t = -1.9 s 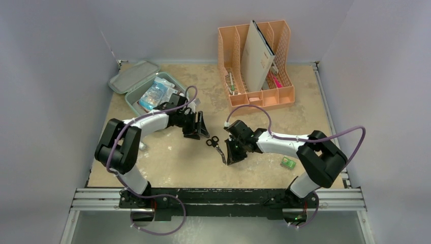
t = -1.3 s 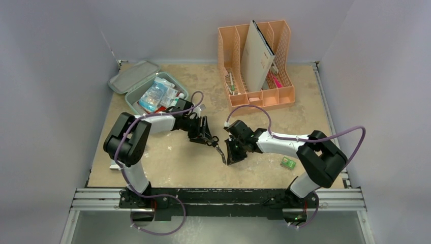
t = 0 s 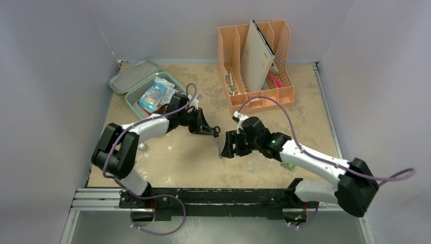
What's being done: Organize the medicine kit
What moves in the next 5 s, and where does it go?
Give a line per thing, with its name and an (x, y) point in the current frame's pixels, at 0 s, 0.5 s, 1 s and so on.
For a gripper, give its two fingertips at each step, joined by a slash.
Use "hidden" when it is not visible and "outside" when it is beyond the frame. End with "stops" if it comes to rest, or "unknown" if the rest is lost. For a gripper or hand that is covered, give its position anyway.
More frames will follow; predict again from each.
black-handled scissors: (218, 140) (192, 99) (165, 87) (147, 81) hidden hidden hidden hidden hidden hidden hidden
small green box: (288, 163) (288, 163) hidden hidden (288, 163) (288, 163) (288, 163) (288, 163) (288, 163) (288, 163) (283, 156)
robot's left gripper: (213, 133)/(213, 132) (189, 98)/(190, 98) (150, 78)/(151, 78) (144, 83)/(144, 82) (147, 89)/(147, 88) (148, 90)/(148, 81) (150, 88)/(156, 77) (167, 100)/(180, 94) (169, 118)/(182, 114) stops
robot's right gripper: (222, 154)/(233, 151) (226, 150)/(242, 147) (226, 152)/(242, 149) (225, 154)/(241, 150) (224, 156)/(240, 153) (223, 154)/(239, 151) (229, 148)/(247, 148) (269, 141)/(287, 154) (286, 145)/(302, 159) (283, 154)/(296, 168) (271, 145)/(285, 158)

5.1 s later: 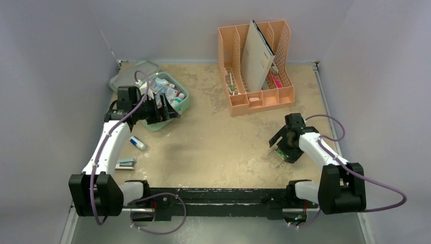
small green box: (282, 154) (281, 154) (281, 153) (278, 150) (262, 144) (240, 138) (226, 135) (218, 134) (213, 132) stops
robot's left gripper: (167, 118)/(180, 115) (166, 118)/(179, 115) (165, 118)/(178, 115) (165, 118)/(178, 115) (167, 117)/(179, 114) (188, 120)/(195, 117) (199, 122)/(204, 118) (209, 129)/(215, 125) (213, 132)/(218, 130) (215, 133)/(218, 132) (215, 134)/(217, 133)
robot's right gripper: (272, 147)/(285, 159) (273, 150)/(285, 161) (276, 149)/(287, 159) (276, 147)/(286, 154) (255, 141)/(265, 143) (235, 138)/(244, 134) (220, 140)/(227, 132) (213, 138)/(220, 129) (210, 136)/(218, 129) stops

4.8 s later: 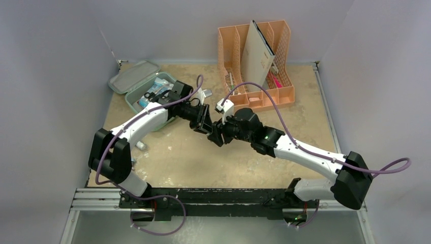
small green box: (211, 131) (211, 130) (195, 117) (173, 98) (155, 100) (138, 103) stops
robot's left gripper: (215, 134)/(217, 134) (215, 134)/(217, 133) (215, 127)/(217, 127) (177, 97)/(178, 95) (149, 99)/(151, 98) (141, 102)/(143, 101) (136, 103)/(138, 102) (134, 104)/(138, 102) (135, 104)/(141, 101) (129, 102)/(142, 96) (130, 122)/(144, 112)
robot's right gripper: (208, 137)/(216, 129) (208, 137)/(217, 128) (213, 136)/(227, 123) (223, 138)/(238, 126) (226, 140)/(240, 128) (226, 140)/(241, 128) (226, 140)/(241, 128) (227, 141)/(242, 129) (227, 141)/(243, 129) (228, 142)/(243, 131) (228, 145)/(244, 134)

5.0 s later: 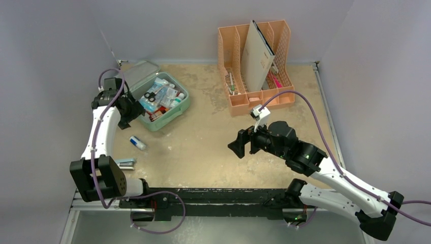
white bottle with blue label: (138, 143) (138, 143) (138, 143) (139, 143) (140, 139) (142, 127) (143, 116) (145, 109) stops
robot's left gripper: (131, 125)/(143, 115) (135, 141)/(141, 134) (135, 142)/(141, 136) (137, 146)/(142, 140) (140, 145)/(143, 141) (135, 126)/(138, 122) (144, 109)/(147, 105) (146, 113)/(150, 109) (146, 115)/(151, 109) (142, 112)/(148, 106) (150, 112)/(155, 107)

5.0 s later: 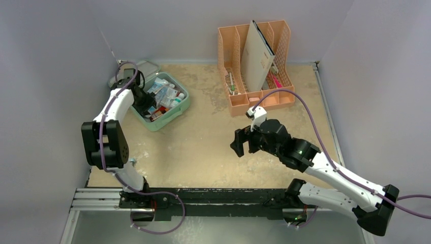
black-handled scissors: (151, 96) (151, 96) (151, 96) (151, 96) (151, 96) (151, 96) (151, 96) (151, 96) (151, 96) (152, 96) (162, 100)
small green box: hidden hidden hidden hidden (133, 102) (133, 102) (133, 102) (133, 102) (133, 102) (135, 102) (145, 105)
white bottle with blue label: (145, 111) (145, 111) (145, 111) (145, 111) (145, 111) (145, 111) (145, 111) (145, 111) (145, 111) (145, 111) (156, 114)
mint green medicine case with hinged lid: (150, 96) (150, 96) (150, 96) (150, 96) (150, 96) (150, 96) (150, 96) (150, 96) (150, 96) (151, 96) (162, 98)
robot's left gripper: (151, 113)/(155, 108) (149, 111)/(152, 107) (148, 111)/(152, 107) (147, 104)/(153, 99) (140, 93)/(153, 87) (123, 96)/(135, 84) (123, 97)/(132, 87) (126, 102)/(131, 96) (130, 104)/(132, 101) (133, 105)/(135, 104) (144, 108)/(145, 107)
robot's right gripper: (231, 145)/(248, 135) (232, 144)/(249, 135) (232, 144)/(249, 135) (233, 144)/(250, 135) (232, 144)/(249, 135) (232, 141)/(250, 134) (225, 138)/(243, 133) (226, 136)/(244, 131) (228, 135)/(246, 131) (230, 134)/(248, 130) (232, 135)/(250, 132)

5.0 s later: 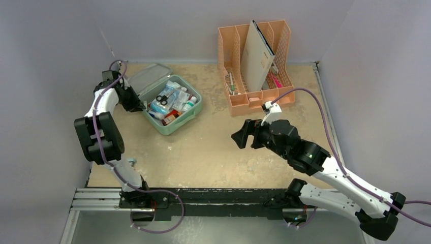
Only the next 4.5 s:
black-handled scissors: (162, 100) (167, 109) (174, 118) stops
small green box: (145, 105) (150, 115) (156, 123) stops
white bottle with blue label: (157, 115) (162, 124) (168, 133) stops
mint green medicine case with hinged lid: (163, 98) (168, 107) (174, 115) (174, 115) (174, 115) (174, 114) (174, 112) (174, 109) stops
robot's left gripper: (144, 109)/(146, 107) (148, 121)/(150, 119) (150, 121)/(156, 116) (133, 111)/(142, 98) (141, 114)/(147, 100) (142, 108)/(146, 96) (140, 101)/(145, 91) (140, 95)/(145, 86) (139, 84)/(145, 78) (145, 81)/(150, 76)
robot's right gripper: (232, 135)/(250, 132) (235, 136)/(253, 133) (236, 136)/(254, 132) (236, 136)/(254, 132) (230, 134)/(248, 130) (213, 136)/(229, 135) (212, 136)/(228, 135) (215, 135)/(231, 134) (217, 136)/(234, 135) (218, 136)/(235, 135)

